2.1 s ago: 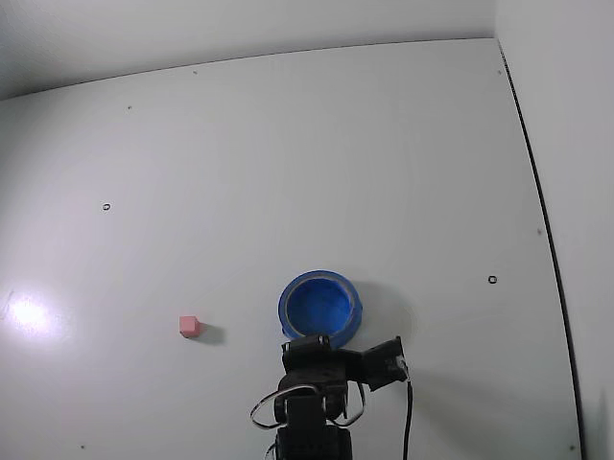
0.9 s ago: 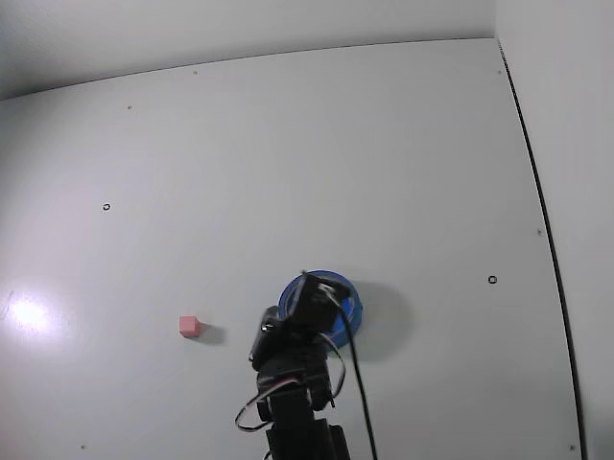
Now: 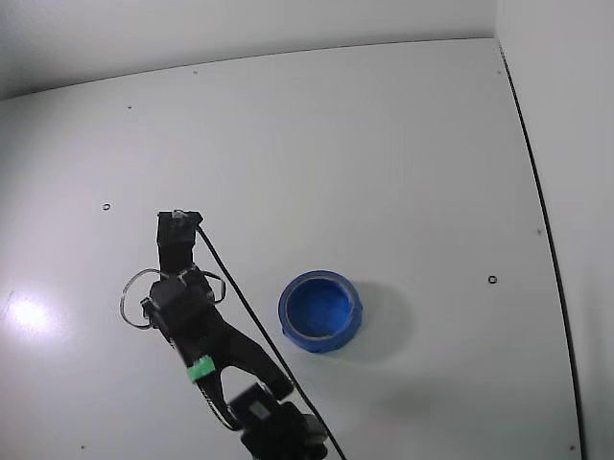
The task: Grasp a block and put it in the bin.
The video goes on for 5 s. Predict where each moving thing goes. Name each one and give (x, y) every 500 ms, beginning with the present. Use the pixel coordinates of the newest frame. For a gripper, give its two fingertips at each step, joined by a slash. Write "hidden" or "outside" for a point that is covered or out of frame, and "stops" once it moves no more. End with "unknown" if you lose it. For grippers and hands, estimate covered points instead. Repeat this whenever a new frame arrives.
black robot gripper: (177, 318)/(207, 318) (176, 324)/(206, 322) (178, 327)/(203, 325) (180, 326)/(201, 324) (181, 325)/(200, 323) (229, 287)/(248, 291) (271, 300)/(290, 307) (301, 320)/(320, 328) (293, 316)/(313, 323) (290, 317)/(316, 327) (298, 332)/(315, 340)

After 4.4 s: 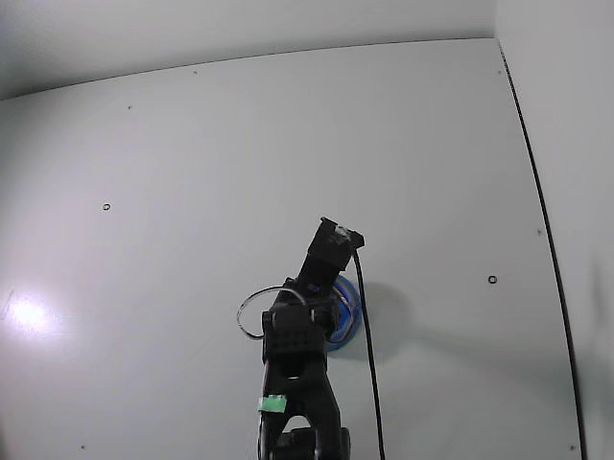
black robot gripper: (289, 314)/(316, 324) (296, 329)/(315, 338) (304, 343)/(314, 351) (312, 357)/(314, 365) (309, 357)/(311, 365) stops

